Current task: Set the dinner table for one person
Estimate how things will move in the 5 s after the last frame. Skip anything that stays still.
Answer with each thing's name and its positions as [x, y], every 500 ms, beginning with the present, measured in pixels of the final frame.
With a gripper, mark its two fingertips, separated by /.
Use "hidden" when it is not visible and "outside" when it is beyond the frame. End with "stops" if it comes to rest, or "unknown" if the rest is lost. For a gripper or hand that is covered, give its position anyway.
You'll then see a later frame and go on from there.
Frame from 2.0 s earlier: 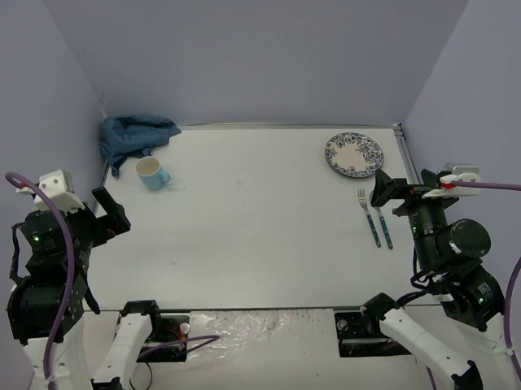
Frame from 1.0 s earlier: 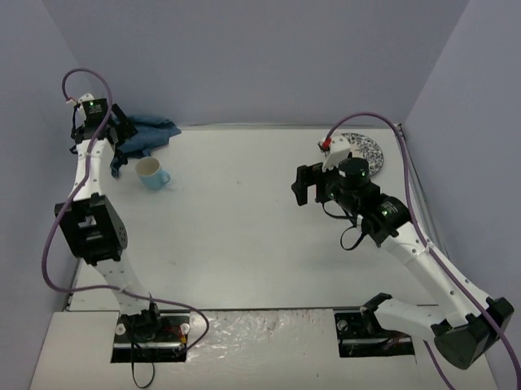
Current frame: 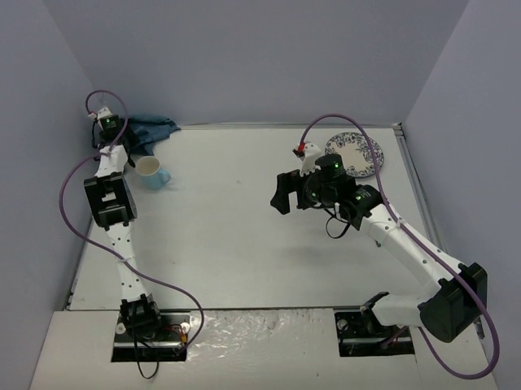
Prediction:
blue letter-print cloth placemat: [138, 138] [145, 105] [180, 76] [254, 206] [256, 223] [254, 225] [254, 225] [254, 224] [256, 221] [256, 219] [256, 195]
robot's left gripper: [129, 142]/[135, 138] [136, 120]/[136, 120] [173, 47]/[173, 47] [234, 180]/[234, 180] [216, 228]/[237, 229] [196, 217]/[222, 214] [202, 223]/[226, 221] [213, 248]/[238, 250] [227, 276]/[252, 279] [235, 278]/[245, 278] [221, 234]/[221, 234]
robot's right gripper: [271, 203]/[294, 194] [271, 202]/[294, 191] [284, 197]/[308, 183] [295, 212]/[320, 199] [291, 222]/[317, 217] [305, 209]/[328, 211] [304, 206]/[321, 208] [308, 206]/[308, 206] [306, 187]/[306, 187] [308, 187]/[308, 187] [303, 159]/[303, 159]

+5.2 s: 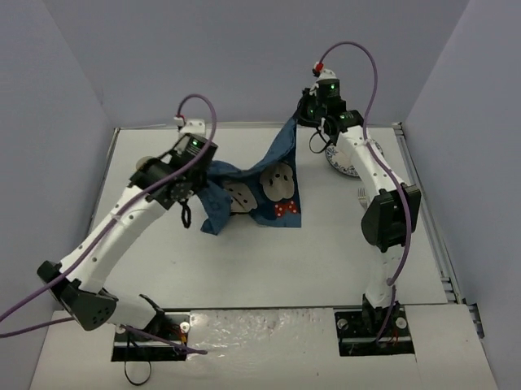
blue letter-print cloth placemat: [256, 187] [211, 173] [239, 215] [256, 225] [255, 227] [257, 225] [260, 220] stops
robot's left gripper: [194, 178]/[194, 178] [144, 177]/[144, 177] [232, 270]/[232, 270] [226, 248]/[253, 255] [187, 253]/[214, 248] [189, 257]/[211, 251] [197, 217]/[222, 212] [173, 238]/[191, 230] [170, 231]/[180, 225] [174, 234]/[182, 230] [184, 230]/[192, 226]
robot's right gripper: [293, 116]/[293, 116] [284, 97]/[284, 97] [326, 187]/[326, 187] [330, 185]/[347, 187] [285, 197]/[304, 194] [275, 210]/[294, 208] [290, 188]/[308, 189] [273, 195]/[292, 191] [274, 218]/[293, 212] [275, 220]/[294, 214] [276, 222]/[295, 216]

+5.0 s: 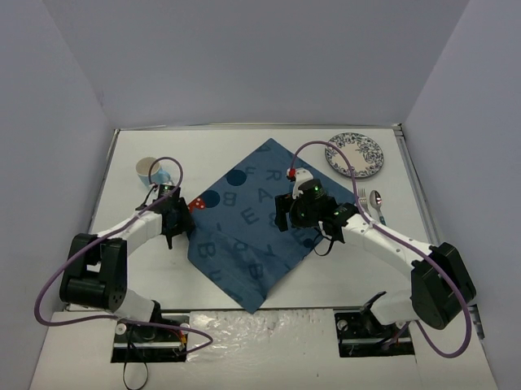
blue letter-print cloth placemat: [260, 220] [259, 222] [256, 224] [253, 225] [250, 225] [247, 217] stops
robot's left gripper: [184, 230]/[192, 226] [184, 225]/[184, 225] [150, 215]/[161, 214] [184, 212]/[205, 208] [205, 207]/[224, 203] [196, 192]/[215, 188] [194, 188]/[213, 185] [195, 182]/[215, 179] [178, 188]/[204, 182] [173, 229]/[197, 220] [173, 222]/[196, 213]
robot's right gripper: [276, 222]/[295, 216] [277, 222]/[295, 215] [277, 215]/[297, 208] [296, 195]/[316, 195] [293, 197]/[312, 197] [287, 186]/[306, 186] [289, 185]/[307, 187] [292, 192]/[312, 194] [299, 170]/[323, 172] [306, 172]/[333, 174] [311, 179]/[337, 182]

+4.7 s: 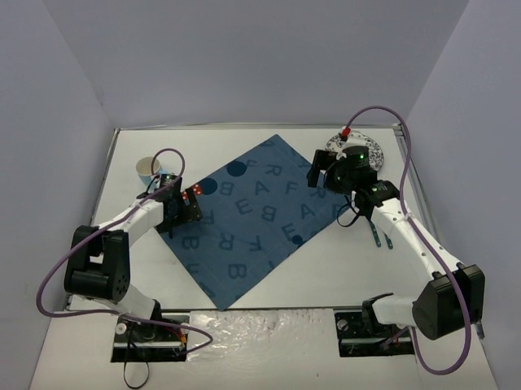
floral-rimmed plate: [354, 155] [354, 155] [354, 155] [354, 155] [354, 155] [353, 154] [349, 152] [346, 149] [310, 137] [254, 193] [250, 208]
robot's left gripper: [174, 227]/[198, 219] [170, 218]/[193, 208] [169, 211]/[192, 203] [157, 183]/[183, 176] [154, 209]/[182, 205] [155, 207]/[183, 204] [154, 207]/[183, 204] [154, 207]/[183, 204] [155, 207]/[183, 204] [150, 197]/[180, 192] [149, 203]/[178, 197]
robot's right gripper: [308, 176]/[335, 178] [312, 178]/[339, 181] [317, 176]/[343, 181] [356, 156]/[376, 173] [369, 160]/[383, 178] [366, 160]/[376, 173] [368, 166]/[368, 167] [366, 157]/[367, 157] [338, 140]/[338, 140] [280, 189]/[280, 190] [274, 202]/[274, 202]

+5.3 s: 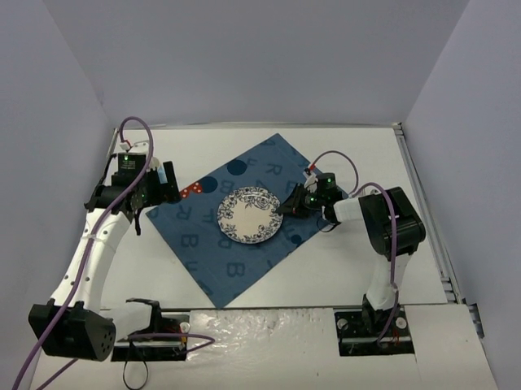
light blue mug: [151, 173] [151, 173] [151, 173] [153, 172] [161, 168] [191, 165] [211, 173] [215, 173] [227, 172] [272, 138] [277, 139]
robot's left gripper: [147, 200]/[177, 194] [132, 177]/[162, 169] [123, 175]/[144, 169] [135, 168]/[143, 166] [143, 168]/[144, 167] [181, 161]/[181, 161] [201, 169]/[201, 169] [203, 169]/[203, 169] [177, 164]/[206, 166] [151, 207]/[181, 203] [156, 213]/[185, 210]
robot's right gripper: [276, 212]/[277, 213] [283, 189]/[302, 190] [286, 184]/[307, 181] [282, 189]/[304, 185] [266, 195]/[287, 185] [231, 186]/[246, 167] [222, 185]/[230, 171] [224, 181]/[226, 178] [238, 181]/[239, 179] [281, 141]/[282, 140] [282, 141]/[283, 140]

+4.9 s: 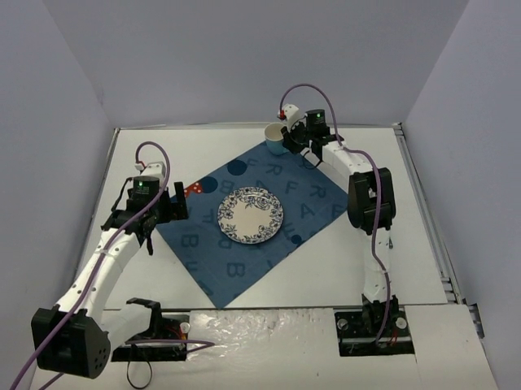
green-handled spoon: [382, 219] [382, 219] [382, 219] [382, 219] [382, 219] [382, 219] [382, 219] [378, 210] [361, 177] [305, 171] [302, 188]
robot's right gripper: [282, 143]/[283, 142] [280, 139]/[281, 138] [282, 149]/[291, 141] [336, 148]/[355, 146] [362, 195]/[378, 199] [368, 206]/[380, 210] [376, 214]/[386, 217] [382, 213]/[383, 213] [376, 177]/[377, 177] [299, 168]/[300, 167] [296, 184]/[296, 184]

